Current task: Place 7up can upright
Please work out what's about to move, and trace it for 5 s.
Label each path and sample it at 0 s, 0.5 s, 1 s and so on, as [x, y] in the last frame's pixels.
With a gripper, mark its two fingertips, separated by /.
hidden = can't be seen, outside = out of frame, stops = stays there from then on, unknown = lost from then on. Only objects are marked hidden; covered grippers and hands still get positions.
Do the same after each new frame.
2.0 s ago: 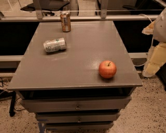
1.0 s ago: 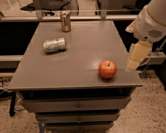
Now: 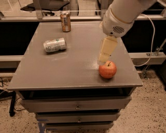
silver 7up can: [55, 45] [55, 45] [55, 45] [55, 45] [55, 45] [55, 45] [55, 45] [56, 45] [56, 45] [54, 41] [51, 37]
robot gripper with yellow fingers: [101, 63]/[100, 26] [81, 59]/[83, 24] [67, 58]/[69, 25] [56, 57]/[57, 26] [45, 56]/[45, 26] [47, 59]/[46, 29] [49, 61]/[48, 32] [49, 58]/[48, 38] [49, 54]/[48, 43] [46, 49]/[46, 38] [41, 42]/[42, 31]

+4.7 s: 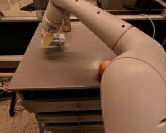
silver 7up can: [53, 40] [50, 36] [49, 34] [51, 35] [56, 39] [58, 39] stops
robot gripper with yellow fingers: [44, 46]/[44, 36] [40, 39]/[41, 29] [40, 36]/[41, 26] [43, 36]/[44, 26] [48, 39]/[49, 29] [51, 38]/[51, 28] stops

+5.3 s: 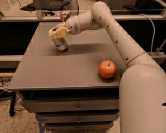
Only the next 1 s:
robot gripper with yellow fingers: [51, 37]/[52, 28] [58, 40]/[61, 28] [77, 43]/[83, 28]

